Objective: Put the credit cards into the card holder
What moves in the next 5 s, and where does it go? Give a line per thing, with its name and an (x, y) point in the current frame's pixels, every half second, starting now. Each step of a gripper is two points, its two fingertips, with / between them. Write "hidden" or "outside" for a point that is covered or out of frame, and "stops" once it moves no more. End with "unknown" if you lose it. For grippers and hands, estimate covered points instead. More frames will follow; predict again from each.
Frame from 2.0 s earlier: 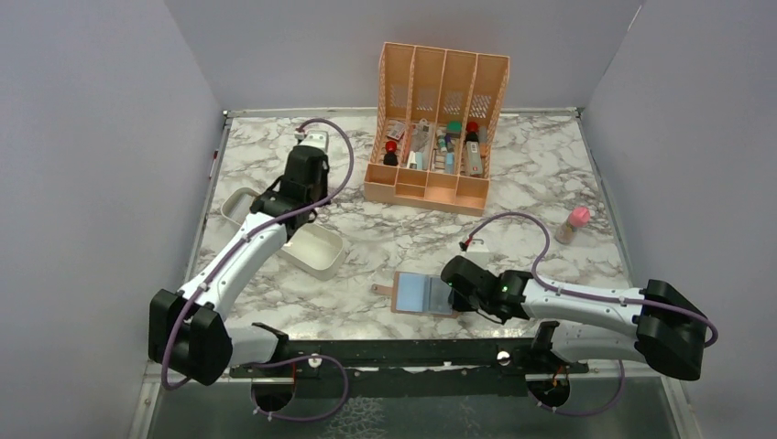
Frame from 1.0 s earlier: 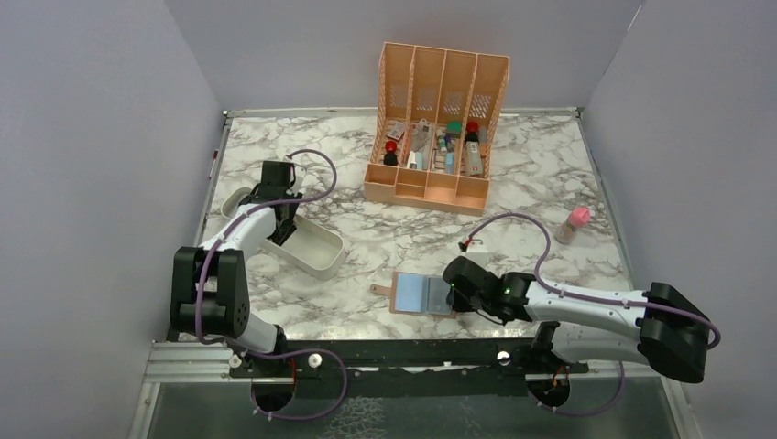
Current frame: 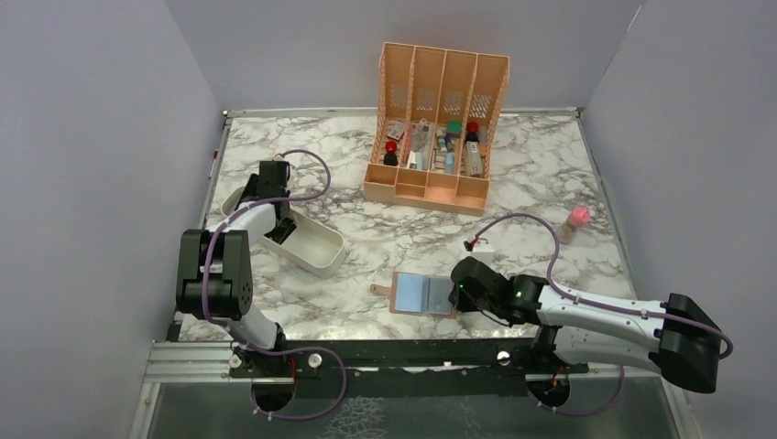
black credit card: hidden hidden hidden hidden (301, 196) (364, 231) (408, 272) (420, 288) stops
robot's left gripper: (240, 208)/(258, 215) (246, 207)/(256, 212) (252, 206)/(253, 206) (263, 204)/(263, 204) (303, 189)/(303, 189) (364, 225)/(364, 225) (410, 267)/(410, 267) (415, 282)/(415, 282) stops

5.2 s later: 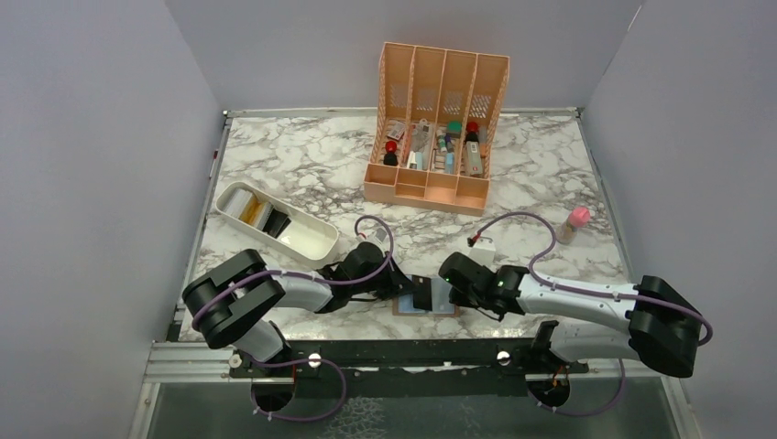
black credit card: (421, 292) (425, 292) (426, 291) (429, 291) (432, 292) (435, 292) (437, 292) (438, 290) (442, 290) stops
robot's left gripper: (417, 287)/(417, 287) (421, 287)/(421, 287) (422, 287)/(422, 287) (425, 287)/(425, 287) (429, 288)/(432, 287) (429, 287)/(435, 286) (432, 285)/(438, 285) (433, 284)/(439, 284) (435, 280)/(442, 280) stops
robot's right gripper: (452, 293)/(459, 294) (456, 291)/(465, 293) (450, 290)/(462, 293) (450, 294)/(457, 297) (449, 295)/(456, 297) (448, 294)/(455, 296) (448, 292)/(455, 294) (447, 290)/(455, 291) (458, 289)/(464, 291) (470, 293)/(475, 295) (467, 290)/(473, 292)

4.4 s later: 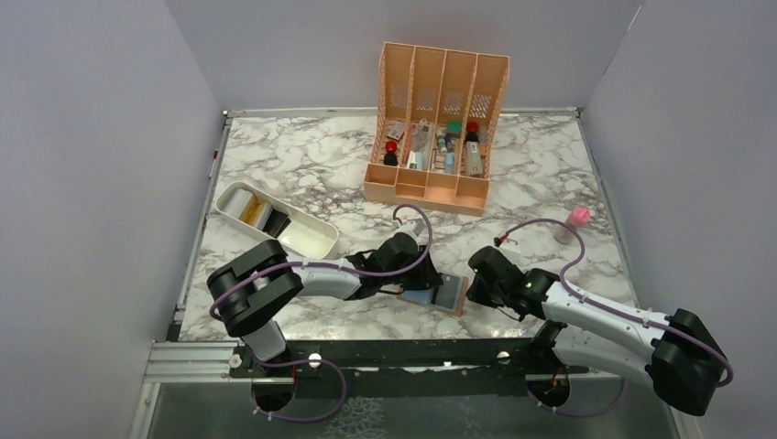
robot's left gripper: (435, 282)/(442, 281) (440, 282)/(447, 282) (440, 280)/(448, 280) (435, 281)/(445, 281) (434, 282)/(444, 283) (440, 284)/(450, 285) (425, 264)/(435, 265) (384, 237)/(394, 236) (350, 234)/(362, 234) (338, 236)/(350, 237) (340, 237)/(352, 238)
robot's right gripper: (468, 293)/(474, 295) (467, 290)/(473, 292) (465, 288)/(470, 290) (465, 288)/(470, 290) (465, 288)/(470, 290) (464, 287)/(469, 289) (452, 279)/(463, 283) (430, 272)/(448, 278) (405, 280)/(426, 285) (405, 283)/(419, 286) (405, 282)/(409, 282)

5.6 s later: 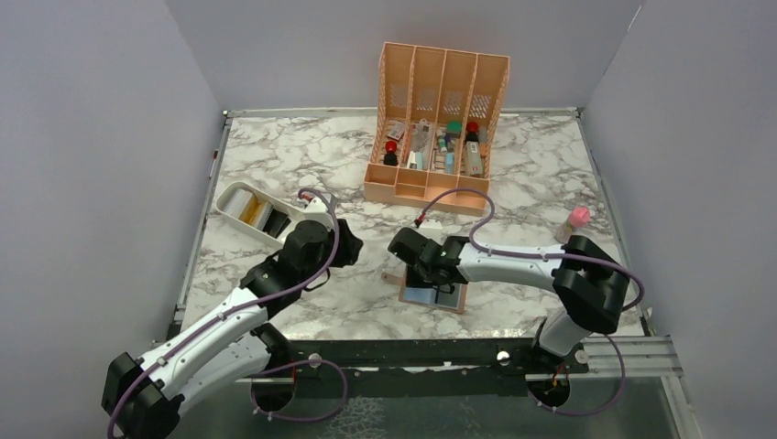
brown card holder with blue sleeves: (433, 290) (433, 289) (433, 289) (433, 289) (433, 289) (430, 287) (422, 283) (419, 283) (419, 284) (425, 285) (426, 285)
robot's left gripper: (349, 241)/(361, 241) (374, 252)/(381, 252) (379, 255)/(386, 255) (374, 255)/(382, 254) (374, 254)/(381, 254) (373, 254)/(381, 253) (386, 264)/(389, 263) (402, 270)/(403, 270) (408, 269)/(409, 269) (420, 271)/(422, 271) (437, 274)/(440, 274)
robot's right gripper: (411, 282)/(411, 282) (417, 284)/(417, 284) (409, 287)/(429, 289) (412, 286)/(433, 288) (409, 285)/(434, 288) (415, 286)/(431, 288) (411, 284)/(421, 284) (407, 283)/(417, 283) (408, 283)/(418, 283) (413, 285)/(429, 284) (429, 284)/(443, 283)

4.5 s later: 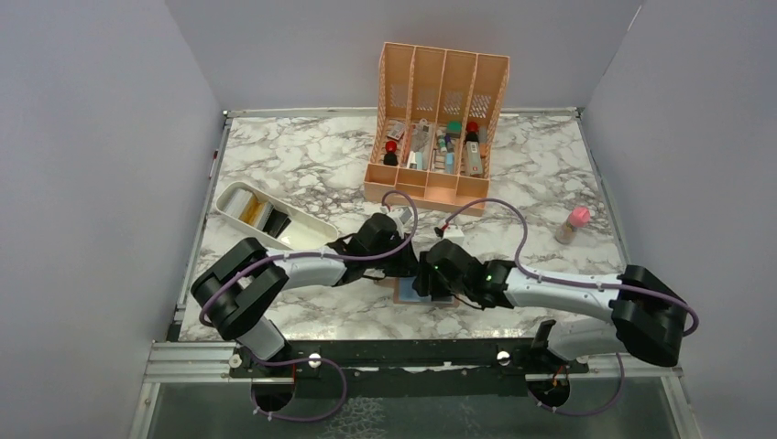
robot's left gripper: (421, 271)/(423, 271) (437, 274)/(440, 274) (437, 273)/(439, 273) (426, 268)/(429, 268) (393, 257)/(399, 258) (315, 197)/(324, 198) (253, 194)/(272, 200) (253, 213)/(272, 221) (241, 206)/(260, 215) (234, 202)/(251, 209) (238, 199)/(247, 203)
robot's right gripper: (414, 285)/(431, 283) (430, 284)/(443, 283) (431, 282)/(438, 282) (442, 294)/(446, 294) (444, 290)/(449, 290) (435, 277)/(451, 278) (435, 274)/(451, 272) stops

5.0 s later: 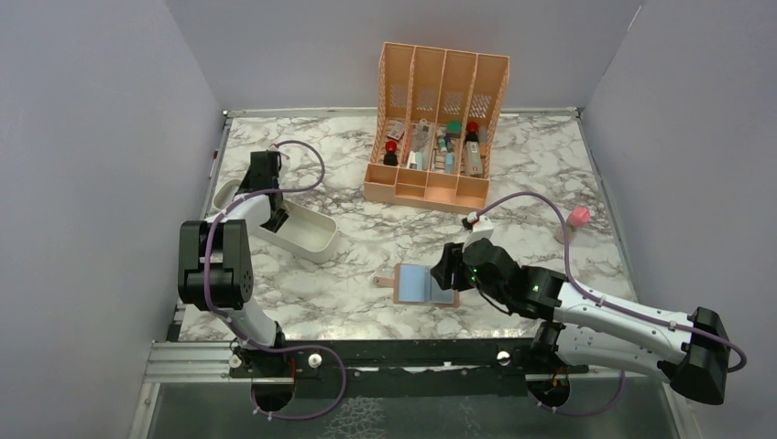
black credit card: hidden hidden hidden (299, 167) (338, 187) (388, 225) (417, 257) (422, 274) (421, 281) stops
robot's left gripper: (238, 199)/(248, 203) (244, 201)/(245, 202) (254, 188)/(254, 188) (274, 168)/(274, 168) (327, 184)/(327, 184) (384, 221)/(384, 221) (419, 255)/(419, 255) (417, 271)/(417, 271) (419, 278)/(419, 278) stops
robot's right gripper: (432, 270)/(449, 267) (432, 270)/(449, 266) (431, 269)/(448, 266) (429, 277)/(453, 276) (432, 280)/(463, 283) (435, 271)/(467, 272) (449, 267)/(469, 269) (449, 282)/(462, 283) (452, 283)/(461, 284) stops

